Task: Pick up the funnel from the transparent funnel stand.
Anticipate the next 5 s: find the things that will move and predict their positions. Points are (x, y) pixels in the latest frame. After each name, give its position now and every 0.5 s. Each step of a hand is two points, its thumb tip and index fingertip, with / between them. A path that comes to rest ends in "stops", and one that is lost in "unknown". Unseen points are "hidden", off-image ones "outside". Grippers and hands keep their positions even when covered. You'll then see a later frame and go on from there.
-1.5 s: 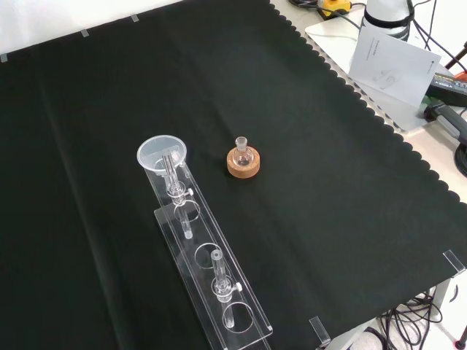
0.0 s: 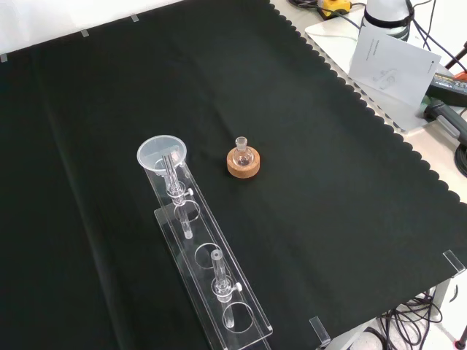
white robot hand: outside outside (192, 43)/(129, 34) (201, 60)/(133, 51) (211, 88)/(137, 82) (219, 116)/(141, 114) (221, 135)/(141, 137) (215, 141)/(136, 144) (210, 146)/(130, 152) (209, 149)/(131, 157) (209, 152)/(132, 162)

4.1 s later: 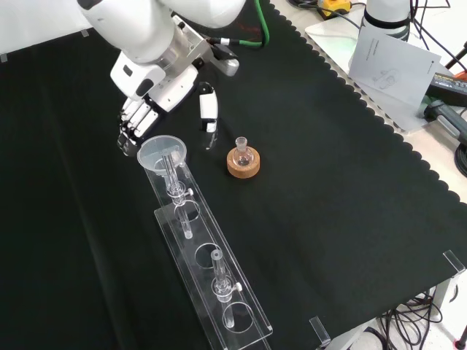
translucent plastic funnel: (162, 157) (163, 157) (163, 156) (163, 156) (164, 156) (164, 155) (164, 155) (164, 155) (168, 153) (171, 151) (176, 143)
glass tube with stopcock: (178, 194) (179, 193) (181, 192) (181, 192) (181, 192) (182, 192) (182, 192) (182, 192) (184, 190) (186, 189) (188, 188)
white robot hand: (209, 147)/(129, 153) (209, 150)/(131, 158) (209, 152)/(133, 163) (204, 155)/(126, 164) (204, 154)/(127, 164) (197, 149)/(118, 157) (201, 149)/(125, 155) (200, 148)/(124, 155) (202, 151)/(131, 157) (204, 154)/(138, 159) (206, 151)/(144, 153)

